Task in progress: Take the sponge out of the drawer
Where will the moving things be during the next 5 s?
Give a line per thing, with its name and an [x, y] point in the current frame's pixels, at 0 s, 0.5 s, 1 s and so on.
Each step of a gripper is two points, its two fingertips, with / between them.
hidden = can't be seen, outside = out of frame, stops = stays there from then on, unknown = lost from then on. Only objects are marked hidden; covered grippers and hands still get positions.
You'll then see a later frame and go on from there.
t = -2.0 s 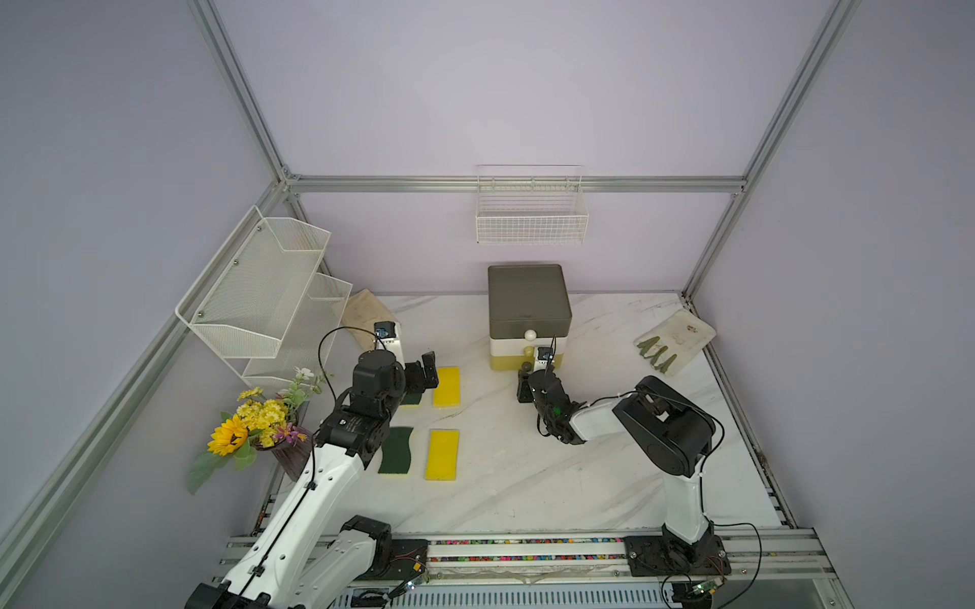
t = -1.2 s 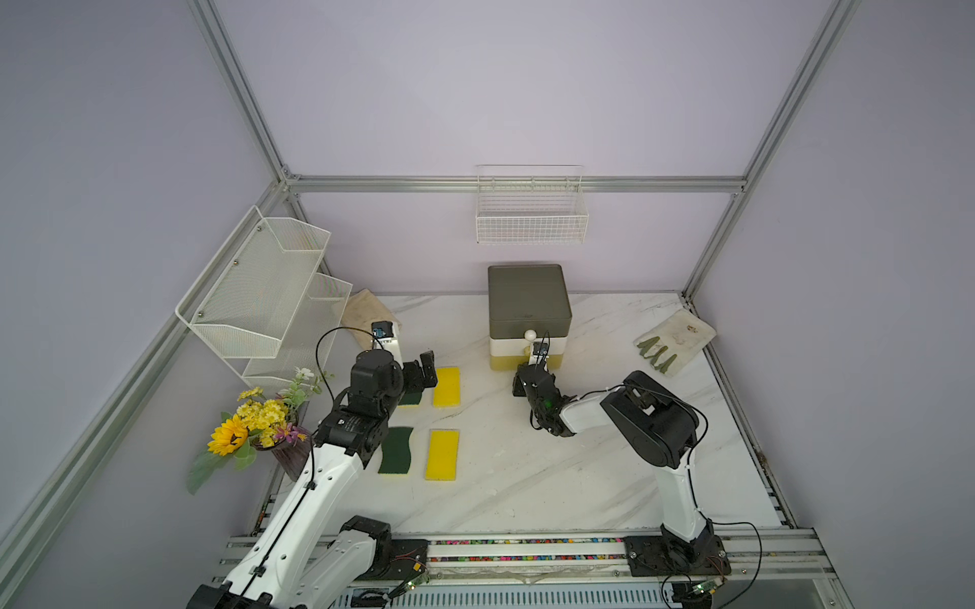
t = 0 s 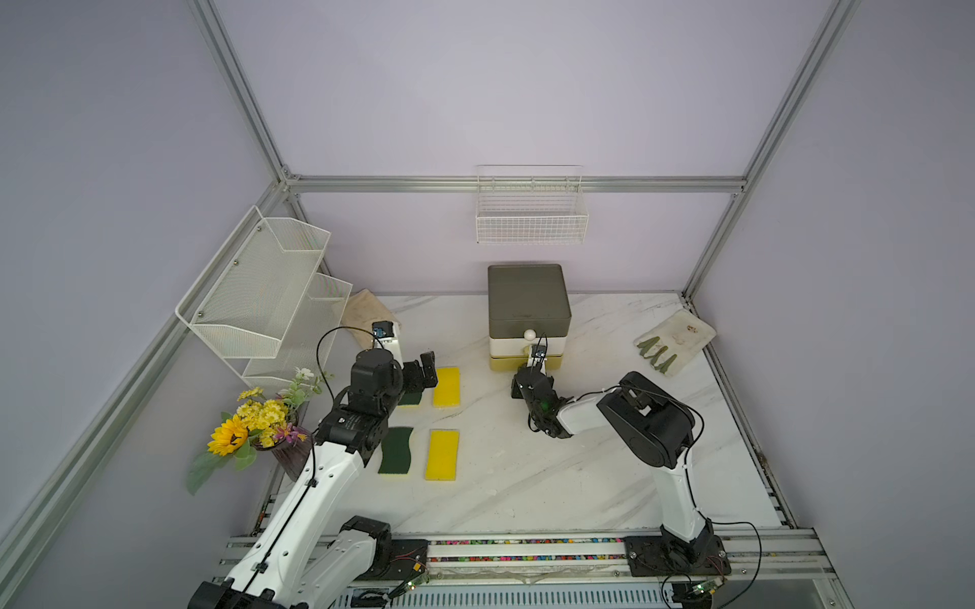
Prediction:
yellow drawer: [526, 350] [526, 359] [526, 371] [526, 384] stops
pink sponge: hidden [518, 358] [518, 370] [518, 383] stops
robot's right gripper: [518, 370]/[528, 370] [518, 382]/[529, 383] [515, 401]/[526, 402] [513, 419]/[523, 420] [520, 425]/[531, 426] [517, 428]/[531, 430] [511, 433]/[537, 434] [506, 384]/[537, 387] [511, 381]/[545, 382] [506, 386]/[540, 385] [504, 388]/[538, 386]

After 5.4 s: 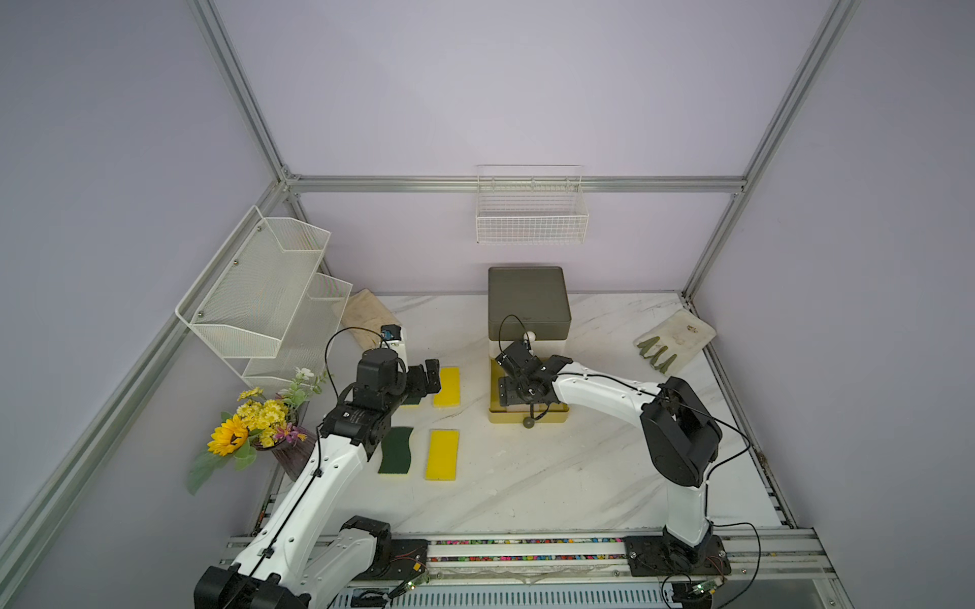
pink sponge: [519, 390] [519, 390] [519, 390] [518, 387] [529, 392] [580, 385] [598, 374] stops
robot's right gripper: [505, 392]/[536, 390] [504, 391]/[533, 389] [506, 392]/[531, 390] [507, 382]/[530, 380] [530, 397]/[553, 395] [575, 383]/[598, 386] [587, 372]/[609, 373] [585, 371]/[606, 370] [583, 376]/[605, 374] [581, 378]/[612, 377] [572, 348]/[606, 350]

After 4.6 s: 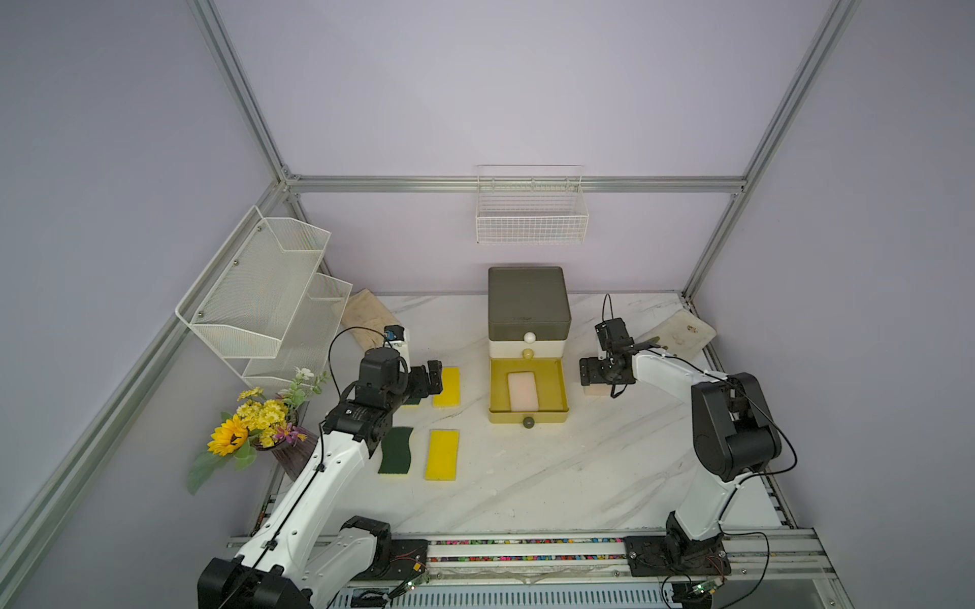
pink sponge: [523, 391] [523, 391] [523, 391] [523, 391] [523, 391] [522, 390] [520, 386] [518, 377] [534, 383] [568, 401] [592, 416]
robot's right gripper: [584, 375]/[615, 374] [558, 353]/[592, 353] [517, 386]/[552, 381] [509, 397]/[544, 393] [507, 402]/[541, 397] [508, 401]/[534, 398] [510, 393]/[534, 390] [508, 382]/[533, 379] [521, 393]/[546, 389] [557, 412]/[583, 410] [583, 426]/[610, 426]

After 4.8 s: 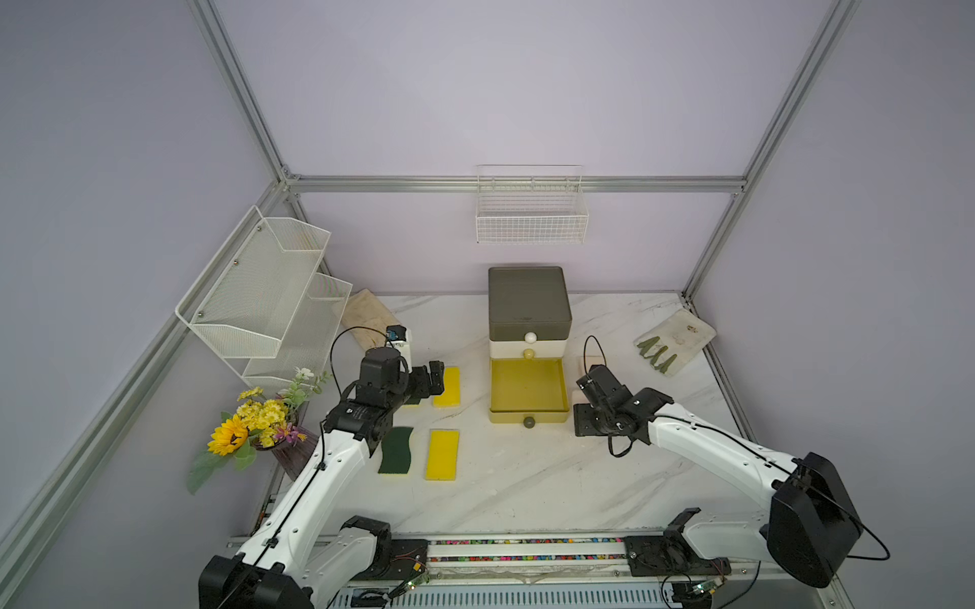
pink sponge: [588, 413] [599, 424] [608, 431] [608, 431] [608, 431] [608, 431] [608, 431] [608, 431] hidden [608, 431] hidden
robot's right gripper: [576, 421]/[603, 420] [587, 433]/[615, 433] [587, 439]/[619, 440] [577, 415]/[613, 419] [556, 421]/[588, 429] [559, 429]/[592, 438] [563, 430]/[596, 437] [551, 420]/[583, 422] [519, 428]/[549, 426] [519, 430]/[541, 430] [523, 417]/[534, 417]

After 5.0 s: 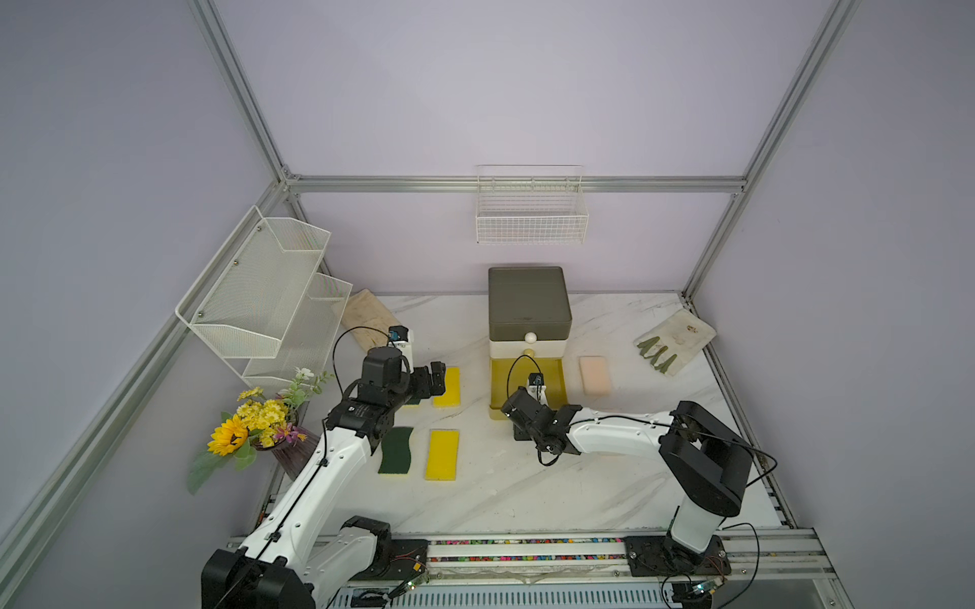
yellow drawer: [527, 387] [527, 374] [527, 362] [526, 354] stops
robot's left gripper: [406, 368]/[444, 367] [406, 368]/[444, 367] [406, 368]/[444, 367] [406, 368]/[444, 367] [406, 368]/[444, 367] [406, 368]/[444, 367] [405, 368]/[444, 367] [393, 368]/[433, 367] [375, 367]/[416, 363] [359, 376]/[398, 369] [363, 375]/[401, 369]
robot's right gripper: [523, 418]/[535, 418] [523, 401]/[534, 401] [522, 381]/[532, 382] [522, 371]/[532, 371] [521, 367]/[531, 367] [520, 368]/[535, 368] [529, 360]/[555, 360] [558, 356]/[593, 355] [616, 340]/[658, 348] [641, 357]/[680, 365] [630, 359]/[668, 362]

